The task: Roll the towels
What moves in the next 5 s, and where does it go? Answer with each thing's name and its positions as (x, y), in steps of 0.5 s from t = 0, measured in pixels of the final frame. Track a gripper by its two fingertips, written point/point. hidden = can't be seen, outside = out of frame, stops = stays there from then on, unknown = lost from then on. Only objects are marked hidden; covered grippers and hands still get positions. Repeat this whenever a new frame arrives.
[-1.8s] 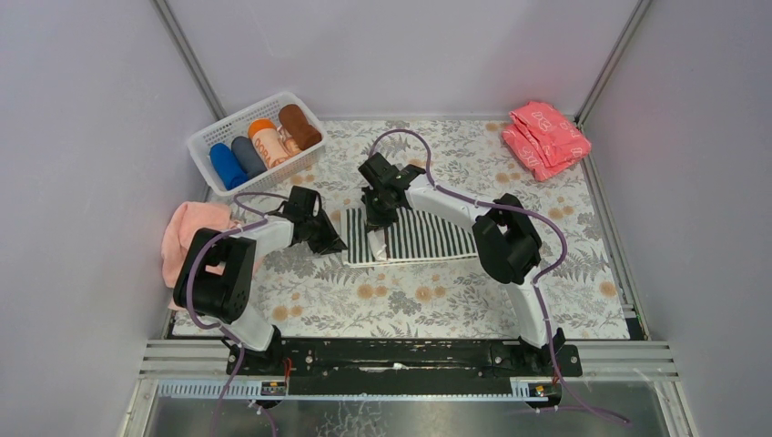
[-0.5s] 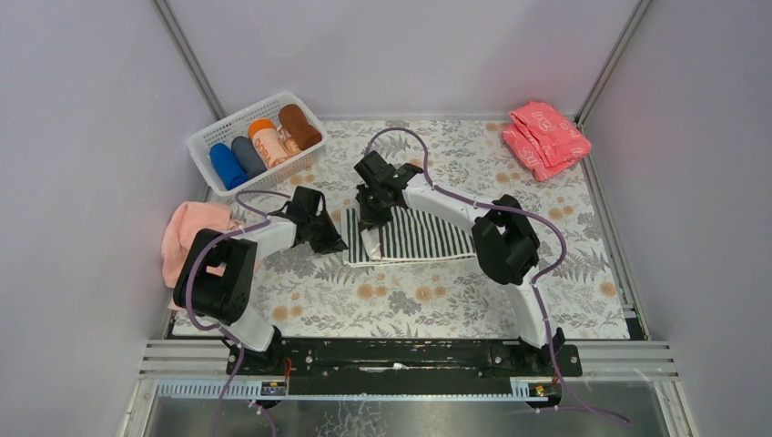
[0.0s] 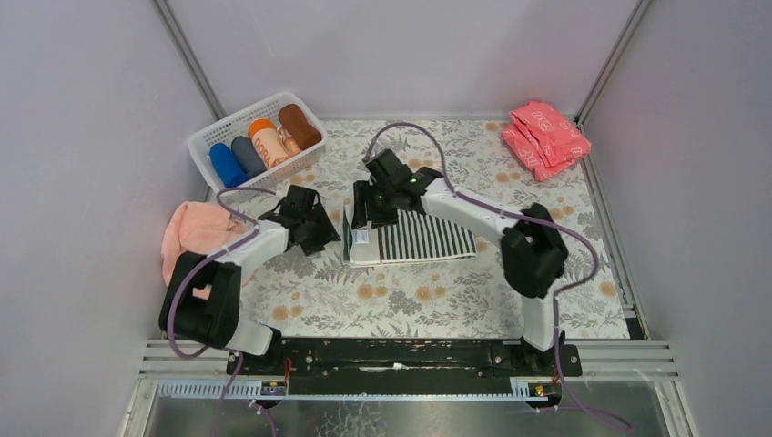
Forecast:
green and white striped towel: (409, 233) (409, 233) (408, 233) (407, 233) (407, 233) (407, 233) (401, 236) (392, 244) stops
robot's left gripper: (326, 246)/(339, 239) (345, 225)/(362, 219) (349, 240)/(364, 233) (338, 249)/(349, 241) (331, 242)/(343, 232) (364, 213)/(375, 206) (348, 221)/(356, 213) (360, 195)/(374, 188) (375, 187)/(398, 186) (355, 213)/(374, 209) (368, 211)/(386, 210)
robot's right gripper: (352, 225)/(371, 225) (423, 221)/(444, 225) (440, 225)/(460, 231) (435, 231)/(452, 238) (438, 218)/(454, 225) (431, 189)/(446, 198) (444, 193)/(453, 204) (432, 238)/(444, 247) (420, 260)/(441, 263) (431, 266)/(448, 264) (414, 282)/(427, 281)

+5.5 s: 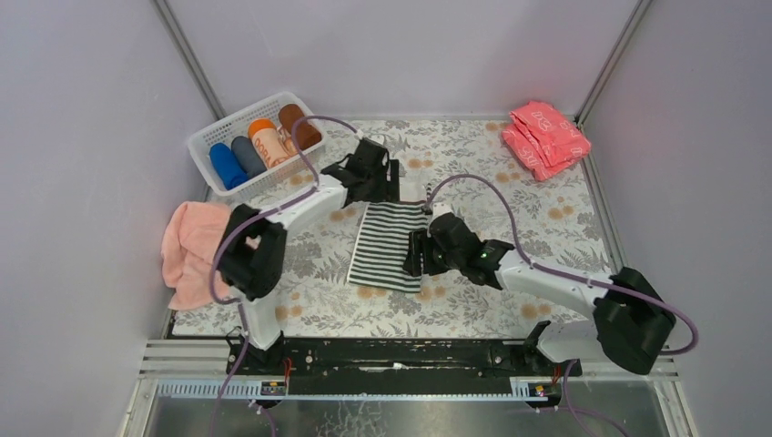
robot's left gripper: (372, 195)/(396, 195) (356, 263)/(375, 260) (358, 263)/(372, 259) (331, 255)/(354, 249) (328, 270)/(351, 264) (331, 273)/(350, 269) (332, 272)/(348, 269) (316, 261)/(337, 252) (315, 282)/(338, 269) (322, 282)/(340, 272) (327, 272)/(344, 262)
robot's right gripper: (403, 266)/(423, 263) (398, 274)/(413, 272) (396, 282)/(410, 279) (387, 286)/(403, 270) (390, 292)/(398, 275) (394, 296)/(401, 281) (393, 290)/(394, 286) (387, 292)/(388, 290) (383, 293)/(384, 292) stops

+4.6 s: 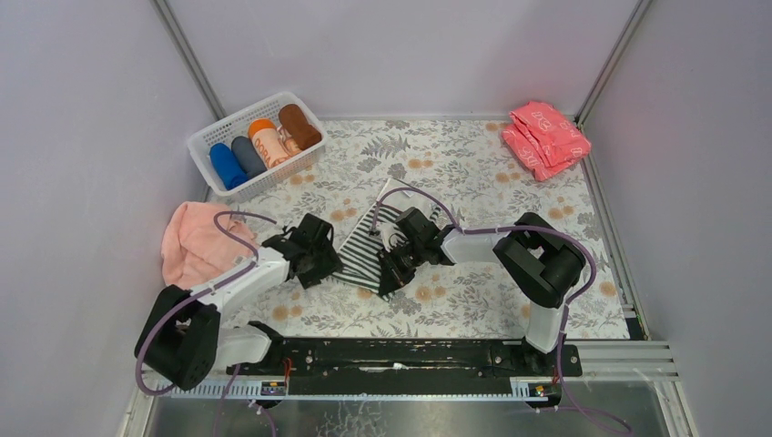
robot's left gripper: (322, 279)/(339, 270) (328, 271)/(344, 262) (334, 270)/(339, 267) (327, 266)/(338, 260) (309, 277)/(329, 259) (323, 292)/(342, 274) (332, 281)/(348, 265) (341, 271)/(351, 261) stops
robot's right gripper: (380, 294)/(381, 293) (380, 294)/(381, 293) (379, 294)/(380, 293) (380, 292)/(381, 291) (380, 292)/(381, 292) (380, 291)/(381, 291) (380, 290)/(381, 290) (380, 274)/(386, 272) (367, 285)/(374, 277) (372, 286)/(382, 275) (377, 289)/(386, 275)

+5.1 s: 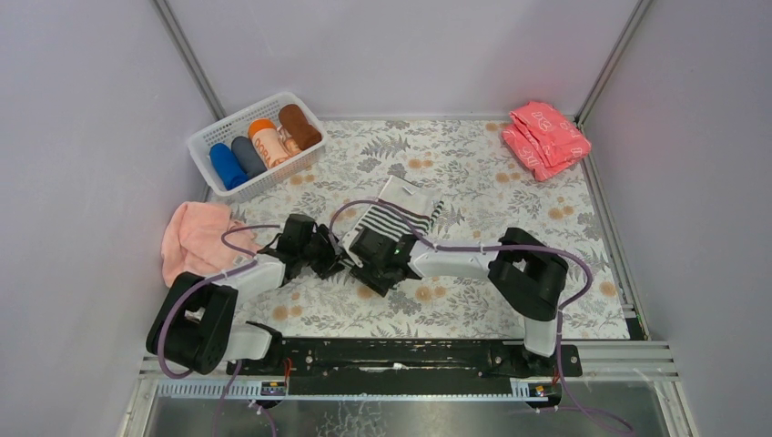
green and white striped towel: (392, 231) (392, 229) (388, 243) (389, 247) (390, 247) (391, 245) (392, 243) (392, 243) (394, 246) stops
robot's left gripper: (344, 266)/(355, 256) (345, 264)/(353, 257) (329, 272)/(347, 257) (324, 277)/(345, 259) (333, 277)/(350, 262) (340, 271)/(349, 262) (342, 270)/(351, 262) (341, 270)/(352, 261) (330, 267)/(349, 250) (330, 274)/(350, 258) (339, 267)/(356, 254)
robot's right gripper: (377, 289)/(386, 275) (380, 284)/(383, 278) (375, 292)/(376, 290) (374, 290)/(375, 290) (375, 289)/(376, 290) (368, 287)/(380, 277) (368, 302)/(380, 281) (377, 297)/(383, 284) (374, 296)/(376, 293) stops

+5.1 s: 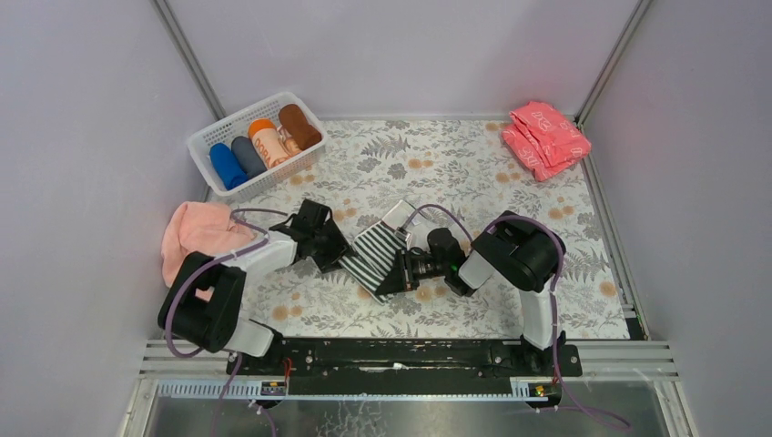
robot's left gripper: (344, 264)/(355, 256) (351, 259)/(355, 256) (350, 260)/(353, 258) (349, 261)/(353, 259) (347, 262)/(355, 258) (331, 254)/(351, 240) (329, 273)/(350, 257) (338, 280)/(358, 264) (351, 271)/(358, 265) stops
robot's right gripper: (378, 293)/(378, 293) (380, 286)/(387, 284) (360, 293)/(373, 279) (368, 296)/(382, 280) (376, 291)/(389, 277) (379, 292)/(383, 288) (378, 297)/(381, 295) (378, 297)/(380, 296) (379, 294)/(385, 291) (377, 302)/(393, 283) (375, 309)/(387, 287)

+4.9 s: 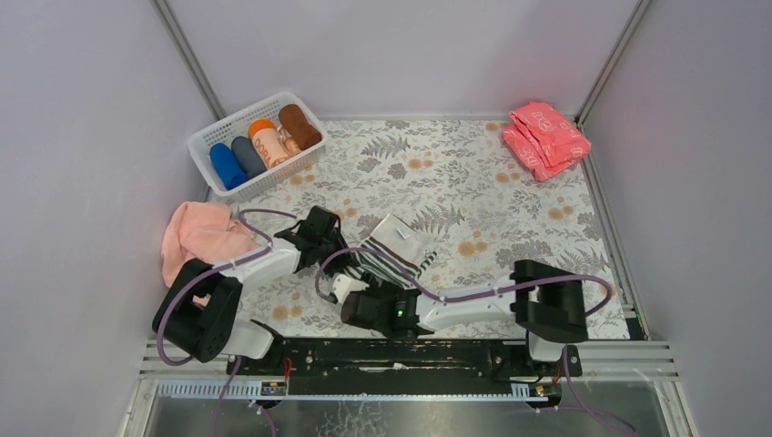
green and white striped towel: (390, 257) (390, 257) (384, 262) (378, 267) (380, 266) (382, 266) (384, 266) (385, 264) (385, 263) (379, 265) (368, 270)
robot's left gripper: (353, 270)/(359, 266) (352, 269)/(358, 265) (346, 271)/(355, 266) (330, 266)/(351, 253) (335, 274)/(358, 260) (348, 271)/(363, 262) (355, 268)/(363, 263) (355, 268)/(363, 263) (355, 268)/(363, 263) (343, 270)/(352, 265) (326, 269)/(347, 255)
robot's right gripper: (373, 309)/(385, 286) (381, 304)/(391, 287) (381, 298)/(384, 294) (380, 298)/(382, 296) (380, 298)/(382, 297) (382, 295)/(384, 295) (384, 299)/(399, 288) (370, 303)/(389, 278) stops

